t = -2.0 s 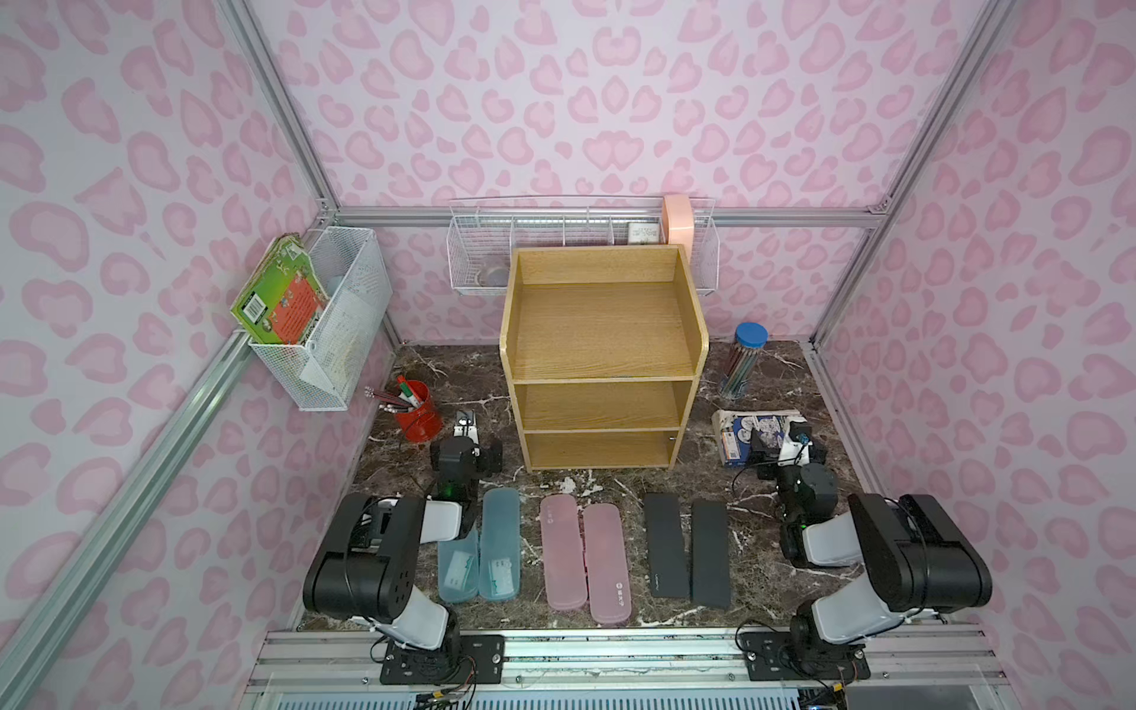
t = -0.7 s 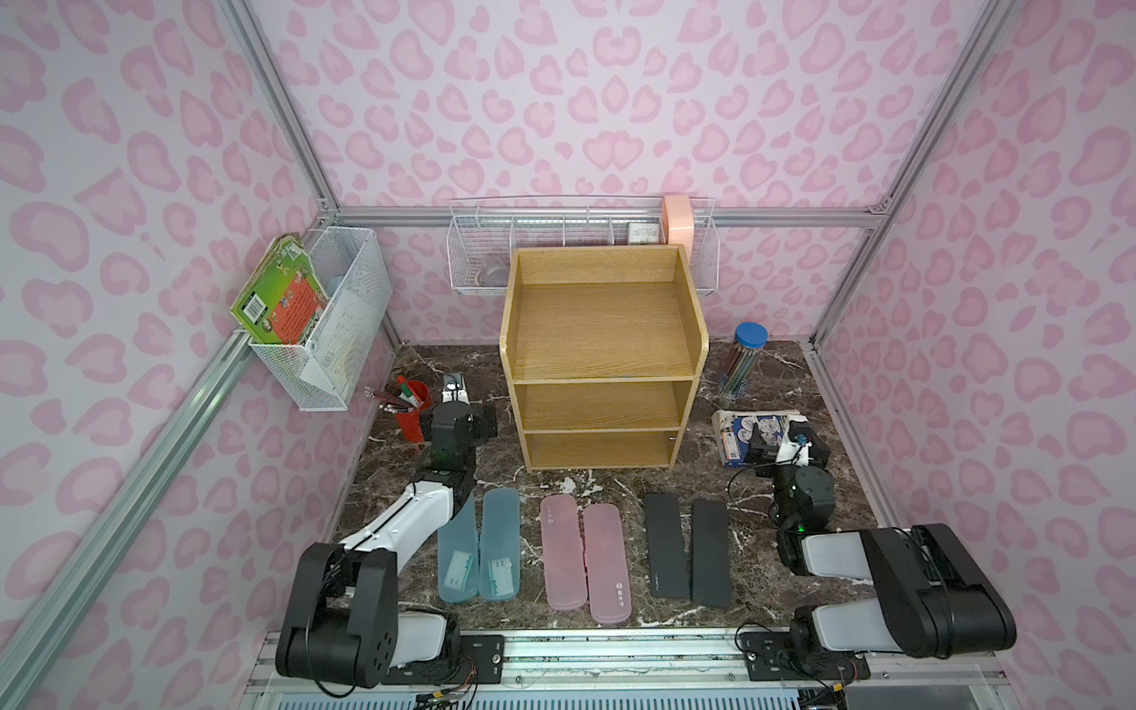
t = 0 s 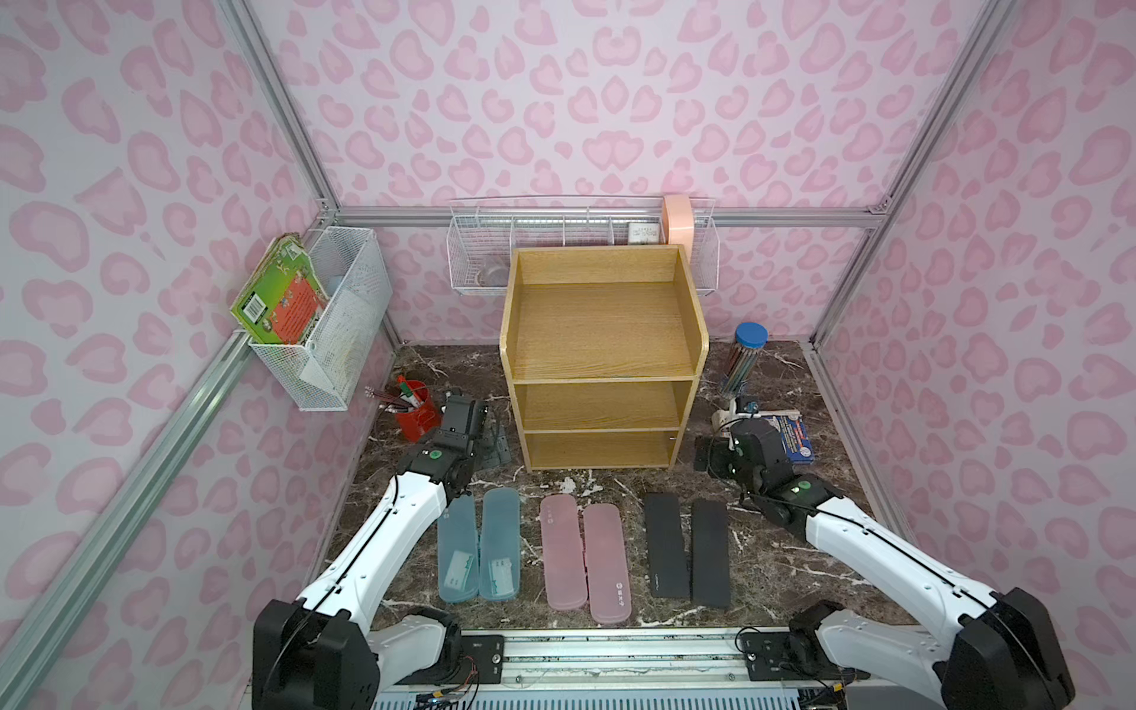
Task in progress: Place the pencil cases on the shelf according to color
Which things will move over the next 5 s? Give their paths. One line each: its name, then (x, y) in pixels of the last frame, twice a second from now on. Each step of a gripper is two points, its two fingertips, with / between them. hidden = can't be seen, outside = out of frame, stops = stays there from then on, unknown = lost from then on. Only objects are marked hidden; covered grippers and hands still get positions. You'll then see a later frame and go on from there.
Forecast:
black pencil case: (710, 552) (710, 552) (710, 552) (710, 552) (721, 552) (719, 550) (718, 549) (708, 545) (689, 513) (677, 440) (668, 340)
robot's left gripper: (451, 453)/(497, 440) (475, 490)/(522, 479) (485, 494)/(531, 484) (494, 498)/(537, 485) (501, 498)/(544, 486) (501, 497)/(544, 485) (502, 490)/(545, 479) (497, 486)/(541, 475) (484, 477)/(530, 465) (478, 455)/(526, 444) (480, 443)/(530, 436)
robot's right gripper: (696, 440)/(742, 443) (695, 510)/(736, 518) (697, 534)/(741, 546) (691, 553)/(735, 563) (704, 536)/(749, 550) (698, 568)/(743, 580) (704, 573)/(742, 581) (697, 563)/(730, 571) (653, 568)/(688, 562) (647, 488)/(682, 481) (648, 358)/(684, 359)

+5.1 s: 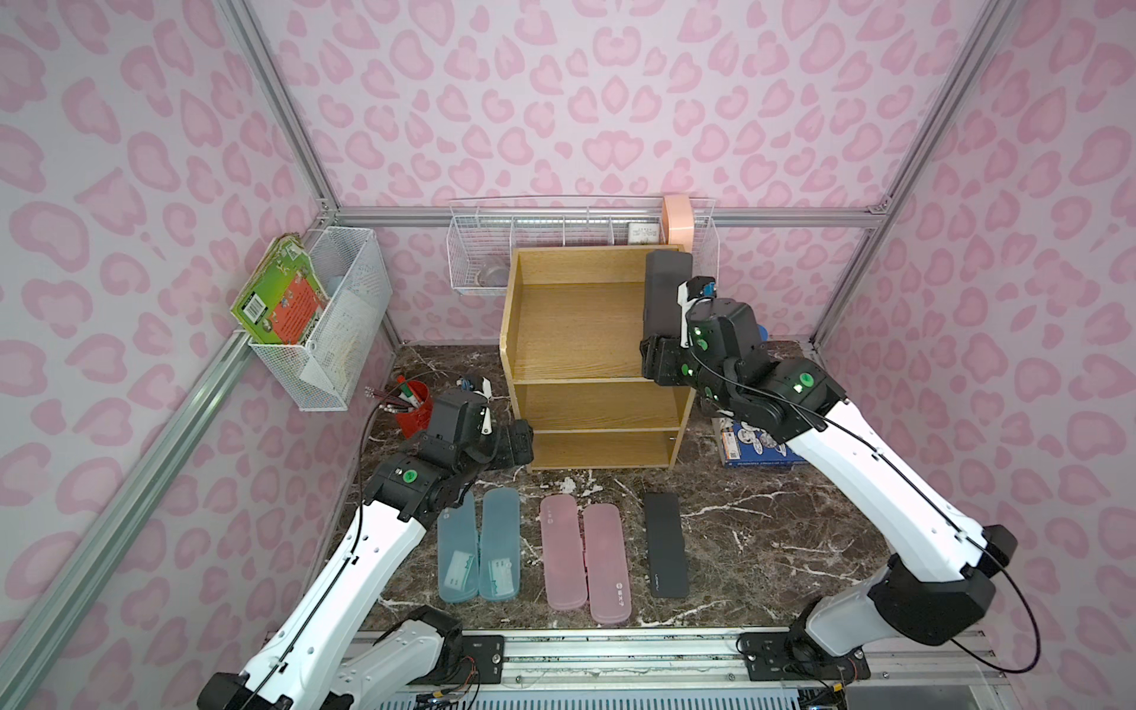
black pencil case: (666, 311) (634, 325) stops
black pencil case: (666, 545) (666, 545) (666, 545) (666, 545) (666, 545) (666, 545) (663, 546) (654, 543) (630, 530) (605, 488) (593, 395)
robot's left gripper: (483, 438)/(532, 432) (491, 437)/(539, 432) (488, 445)/(537, 440) (477, 478)/(525, 468) (485, 508)/(530, 493) (491, 504)/(535, 490) (494, 504)/(538, 491) (496, 496)/(540, 482) (490, 490)/(534, 476) (478, 483)/(525, 471) (477, 465)/(525, 454)
robot's right gripper: (643, 344)/(679, 345) (619, 338)/(660, 339) (601, 340)/(649, 332) (610, 462)/(656, 446) (647, 546)/(694, 541) (644, 564)/(691, 561) (650, 578)/(691, 574) (642, 574)/(677, 568) (618, 581)/(652, 565) (595, 548)/(630, 526) (578, 441)/(614, 424)

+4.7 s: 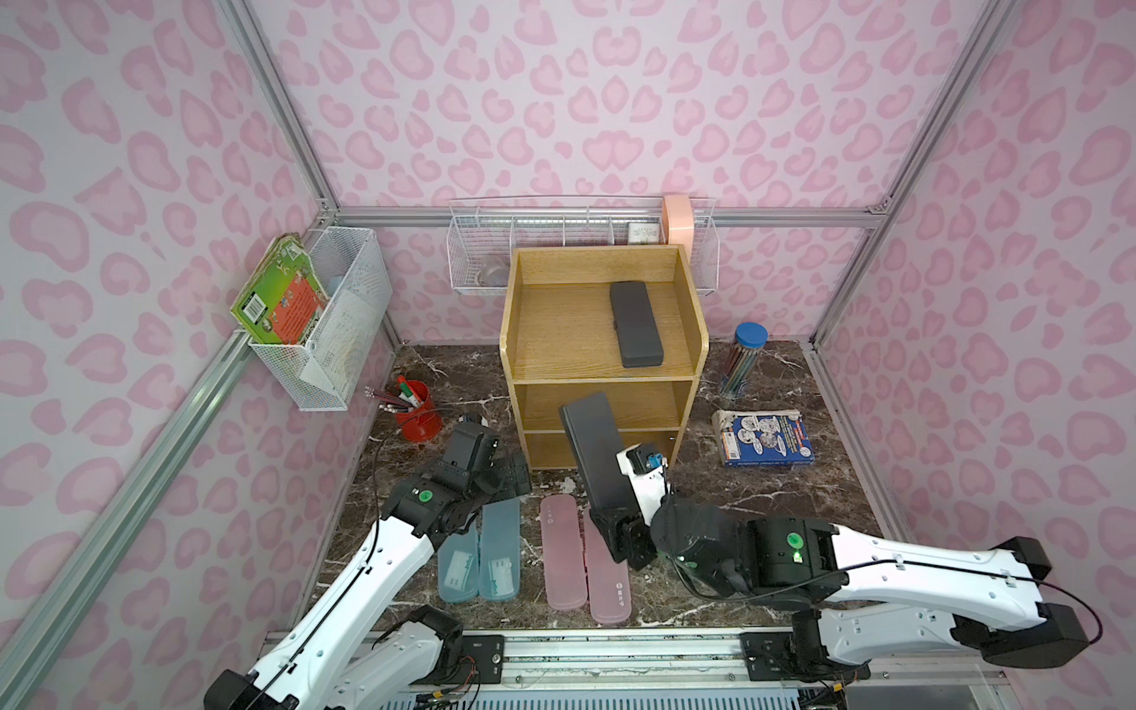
black pencil case: (602, 461) (588, 351) (575, 343) stops
robot's left gripper: (479, 479)/(527, 467) (478, 463)/(526, 454) (482, 463)/(531, 455) (484, 467)/(533, 462) (493, 471)/(540, 464) (498, 491)/(543, 481) (488, 501)/(534, 489) (483, 498)/(530, 486) (476, 495)/(523, 481) (474, 501)/(520, 487) (483, 495)/(528, 481)
robot's right gripper: (592, 511)/(627, 490) (570, 400)/(608, 388) (554, 361)/(592, 357) (551, 353)/(598, 349) (569, 428)/(617, 409) (590, 521)/(631, 502) (591, 557)/(632, 541) (613, 553)/(653, 543) (613, 544)/(653, 536) (593, 568)/(634, 556) (590, 574)/(634, 562)

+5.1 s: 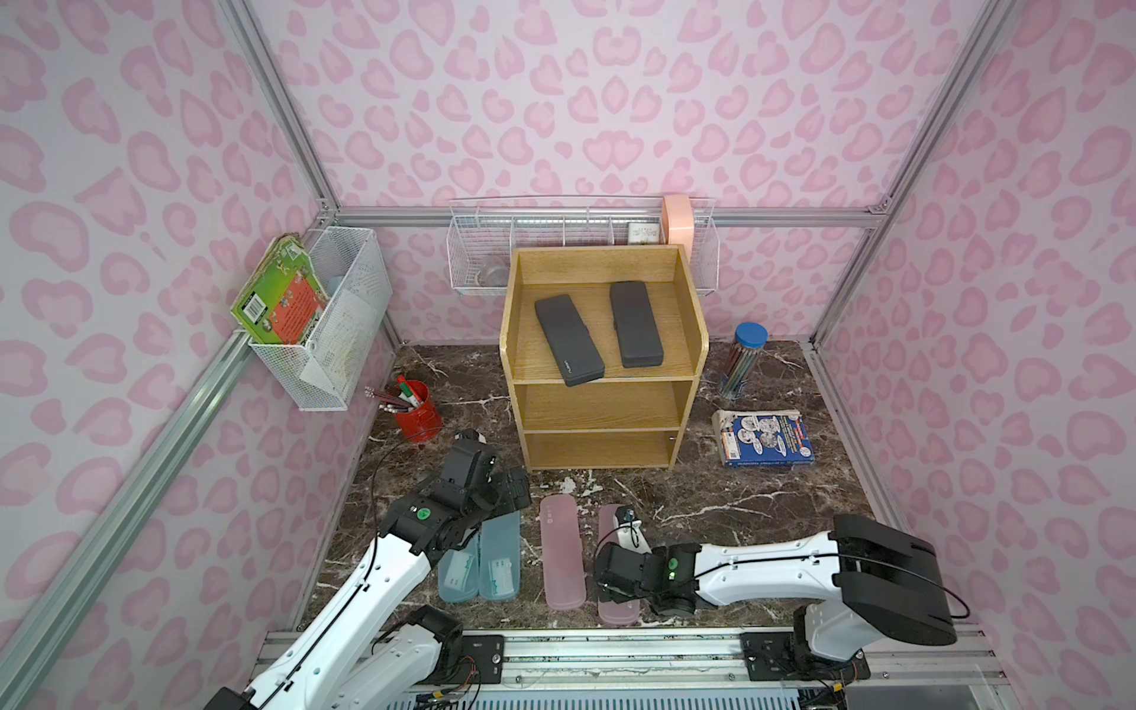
pink pencil case: (618, 564) (641, 568) (644, 568) (654, 566) (655, 566) (650, 565) (640, 562) (630, 559) (625, 557) (626, 557) (631, 548)
robot's right gripper: (601, 573)/(645, 563) (622, 586)/(667, 580) (606, 594)/(654, 596) (628, 569)/(670, 572) (622, 590)/(671, 589) (622, 593)/(671, 597) (643, 579)/(688, 588) (600, 539)/(644, 541) (606, 590)/(655, 585) (617, 595)/(656, 591) (618, 592)/(654, 589)

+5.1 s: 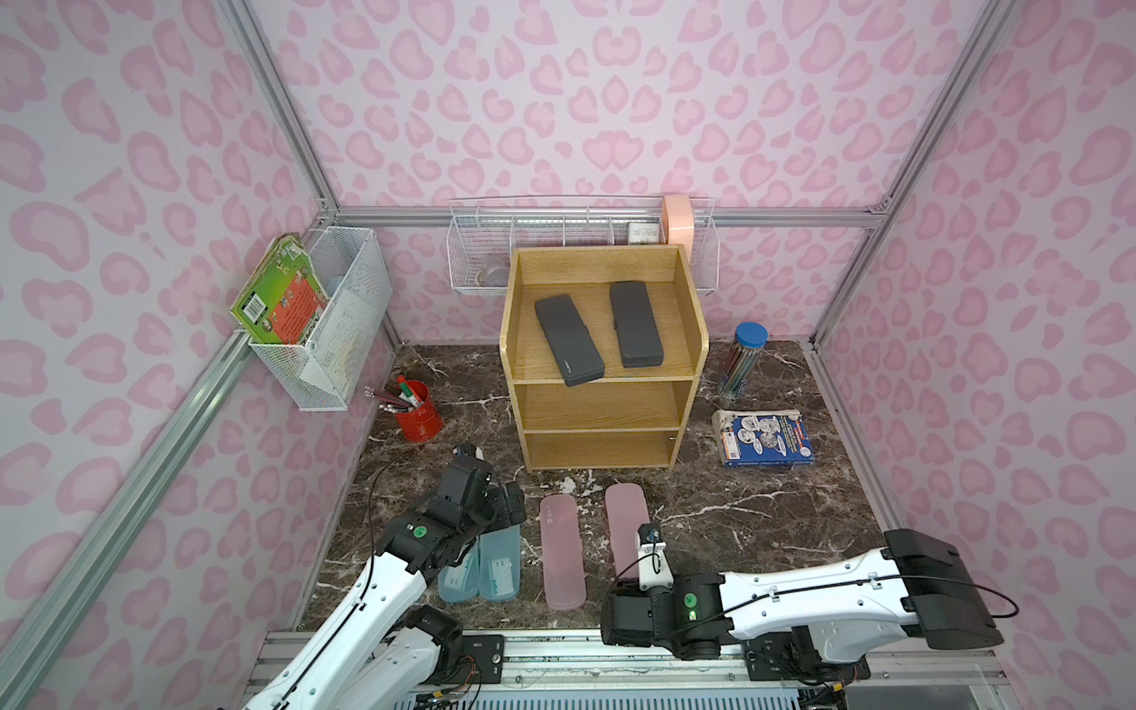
pink pencil case: (632, 547) (650, 458) (630, 403) (623, 396) (625, 405) (627, 412) (621, 396) stops
robot's left gripper: (476, 508)/(523, 496) (478, 509)/(524, 496) (482, 505)/(528, 492) (486, 498)/(531, 485) (483, 496)/(529, 484) (479, 495)/(526, 484) (479, 501)/(526, 489) (472, 507)/(519, 495) (454, 502)/(501, 484) (450, 509)/(497, 489) (453, 512)/(500, 492)
robot's right gripper: (619, 588)/(656, 585) (632, 500)/(669, 500) (618, 443)/(652, 443) (609, 441)/(651, 439) (607, 448)/(650, 444) (618, 472)/(657, 467) (618, 454)/(639, 452) (592, 464)/(631, 458) (537, 567)/(581, 555) (563, 569)/(609, 558) (572, 580)/(620, 566)

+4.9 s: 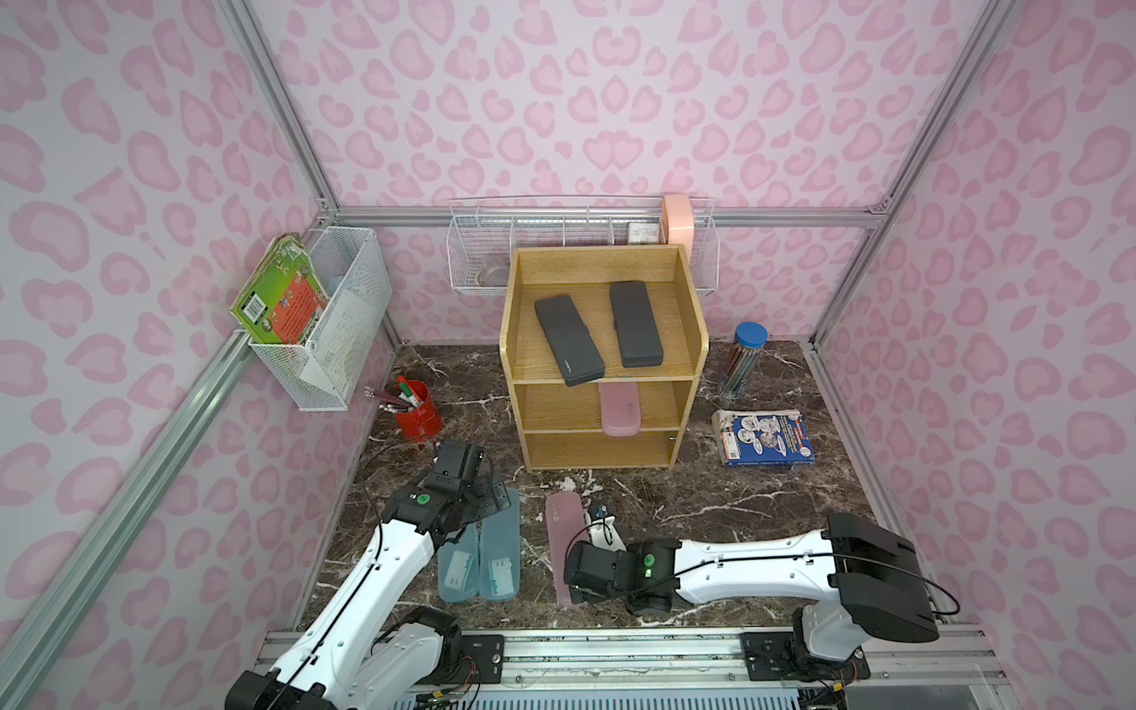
pink pencil case: (570, 550) (570, 550) (570, 550) (572, 554) (575, 557) (573, 557) (573, 559) (581, 549) (577, 479) (557, 414) (550, 394)
robot's left gripper: (453, 511)/(500, 491) (458, 515)/(503, 494) (456, 513)/(502, 493) (457, 515)/(502, 495) (457, 517)/(503, 497) (458, 517)/(504, 496) (456, 517)/(502, 496) (454, 515)/(500, 494) (459, 511)/(504, 490) (474, 499)/(517, 478) (474, 497)/(518, 479)
robot's right gripper: (572, 572)/(619, 559) (569, 593)/(617, 579) (556, 592)/(604, 580) (560, 582)/(601, 572) (571, 591)/(606, 582) (560, 596)/(606, 582) (562, 585)/(599, 572) (571, 584)/(609, 573) (564, 516)/(603, 509) (539, 433)/(576, 429) (534, 440)/(580, 433)

